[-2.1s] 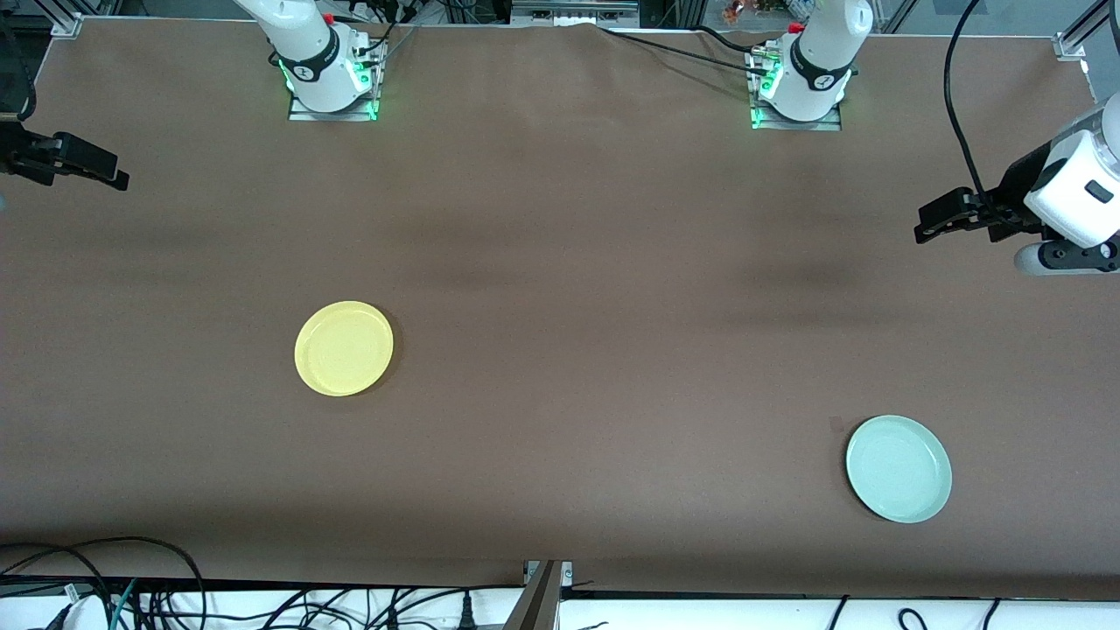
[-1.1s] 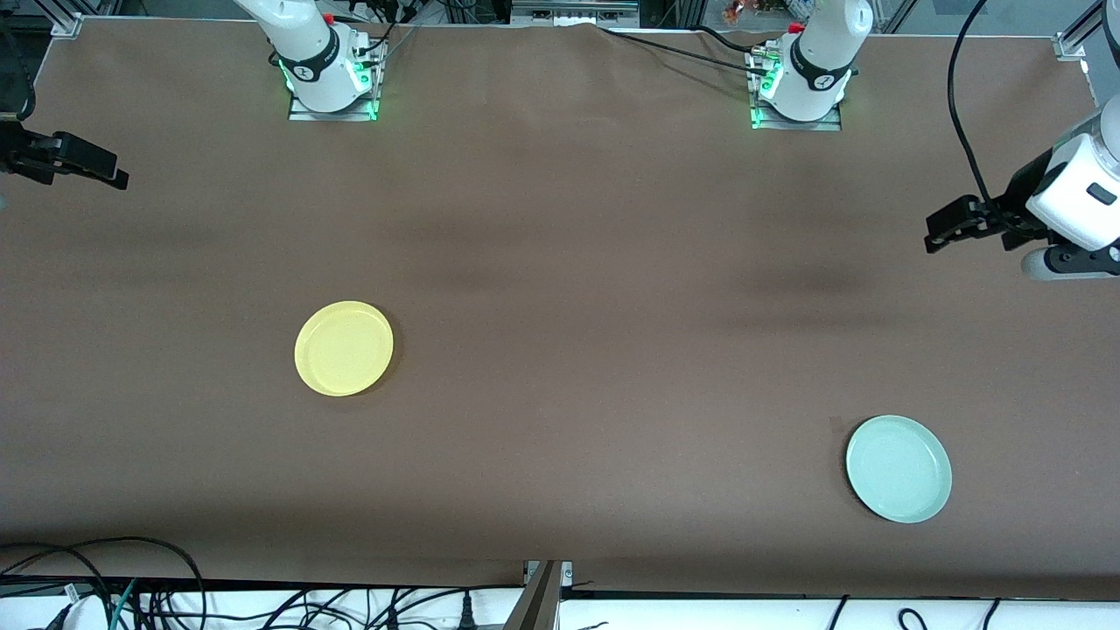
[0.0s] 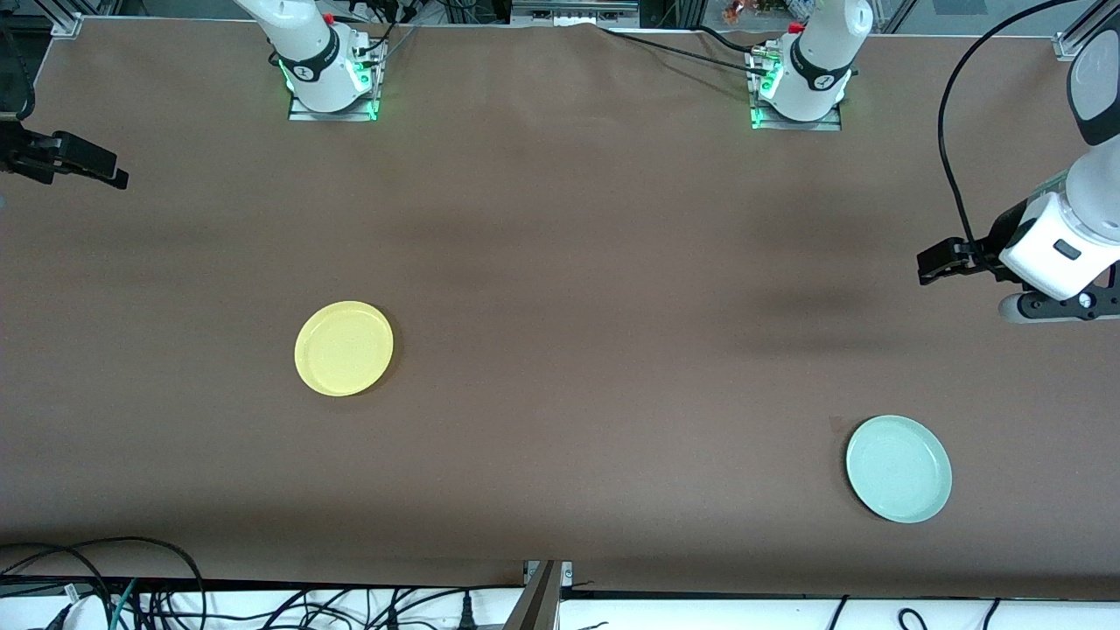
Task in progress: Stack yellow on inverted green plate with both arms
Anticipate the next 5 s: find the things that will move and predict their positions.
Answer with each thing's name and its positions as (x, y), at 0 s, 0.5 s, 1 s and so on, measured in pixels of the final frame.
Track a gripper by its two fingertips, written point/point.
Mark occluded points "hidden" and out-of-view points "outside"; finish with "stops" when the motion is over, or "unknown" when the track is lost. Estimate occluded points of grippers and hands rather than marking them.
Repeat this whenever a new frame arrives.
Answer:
robot's left gripper: (923, 277)/(993, 273) (916, 280)/(985, 277) (924, 269)/(994, 266) (945, 258)/(1017, 254) (950, 258)/(1022, 253) (950, 259)/(1022, 253) (934, 328)/(997, 321) (925, 398)/(977, 388) (919, 427)/(968, 421) (930, 447)/(978, 441) (933, 456)/(974, 451)
robot's right gripper: (55, 177)/(122, 182) (55, 177)/(123, 181) (53, 176)/(121, 181) (52, 182)/(120, 186) (53, 194)/(121, 198) stops

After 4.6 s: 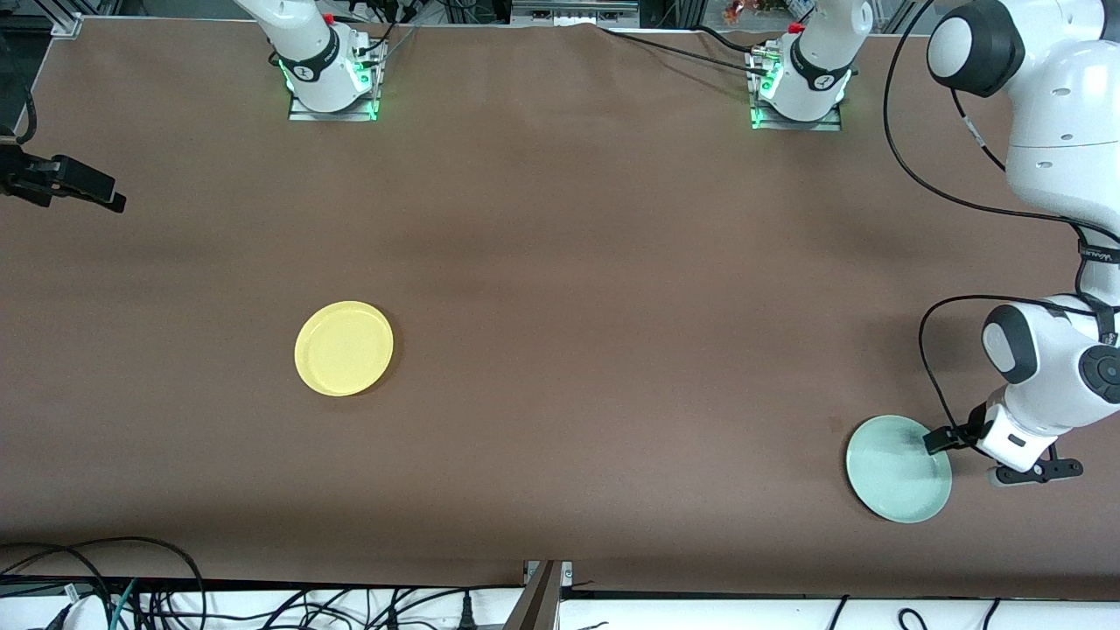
green plate: (898, 469) (898, 469) (898, 469) (898, 469) (900, 464) (905, 465) (908, 471) (871, 450) (767, 396) (700, 351) (633, 306)
robot's left gripper: (930, 450)/(978, 444) (935, 457)/(972, 452) (941, 458)/(960, 455) (940, 457)/(956, 455) (945, 457)/(950, 456) (952, 461)/(954, 461) (969, 471)/(971, 471) (941, 458)/(943, 458) (809, 373)/(811, 373) (680, 287)/(681, 287) (624, 269)/(625, 269)

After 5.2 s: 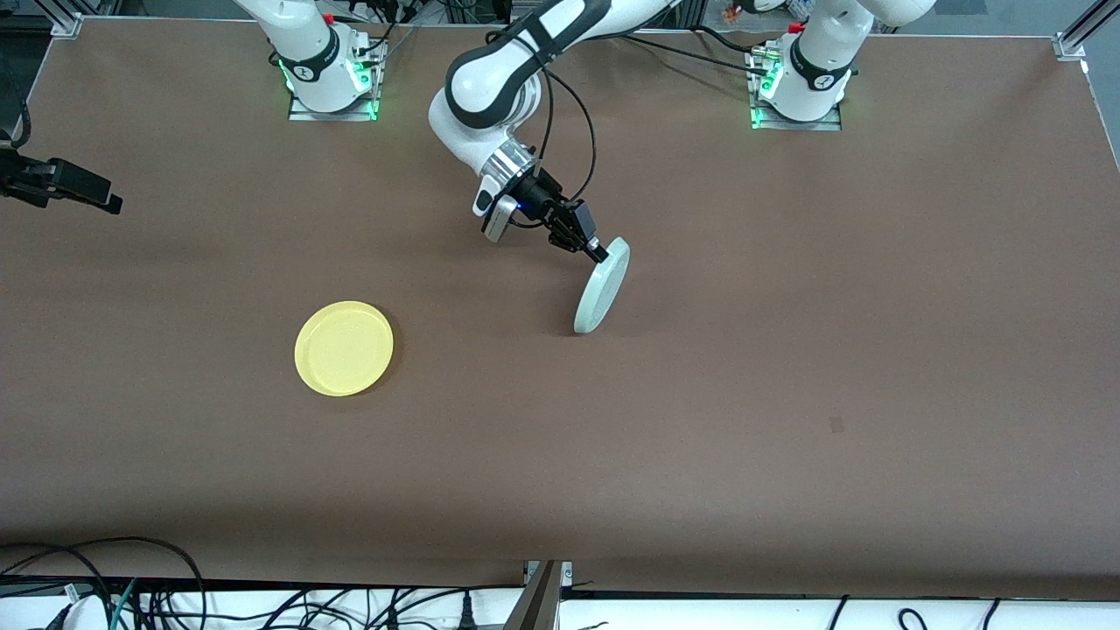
green plate: (602, 285) (586, 274) (570, 264) (553, 254) (528, 249) (527, 266) stops
robot's left gripper: (606, 260)/(607, 259) (591, 250)/(591, 249) (575, 232)/(575, 232) (547, 221)/(555, 211) (496, 216)/(521, 201) (471, 253)/(507, 249) (475, 277)/(520, 270) (505, 316)/(558, 304) (579, 330)/(637, 313) (672, 312)/(737, 302) (799, 276)/(872, 273)
robot's right gripper: (49, 201)/(116, 207) (49, 201)/(115, 207) (50, 201)/(116, 207) (51, 201)/(118, 207) (52, 201)/(119, 207) (52, 199)/(118, 205) (55, 200)/(120, 207) (111, 256)/(169, 265) (185, 316)/(232, 324) (246, 345)/(287, 353) (277, 351)/(310, 353)

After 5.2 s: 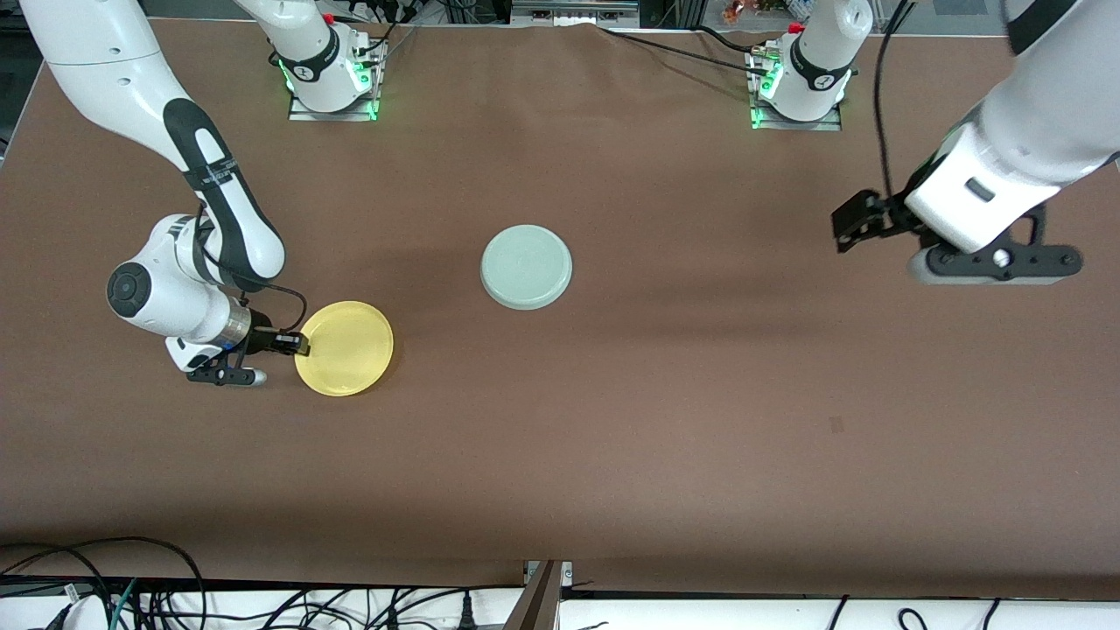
yellow plate: (343, 348) (355, 350) (408, 329) (480, 292) (498, 278) (515, 265) (523, 259) stops
robot's left gripper: (844, 242)/(920, 243) (926, 171)/(1008, 176) (948, 186)/(1024, 192) (952, 186)/(1028, 193) (960, 193)/(1037, 199) (956, 199)/(1033, 206) stops
robot's right gripper: (290, 351)/(307, 352) (303, 350)/(305, 350) (360, 334)/(361, 334) (446, 290)/(447, 290) (471, 275)/(472, 274) (473, 270)/(475, 270) (476, 268)/(482, 266) (429, 263)/(468, 254) (255, 255)/(314, 249) (94, 221)/(165, 224) (63, 211)/(129, 216)

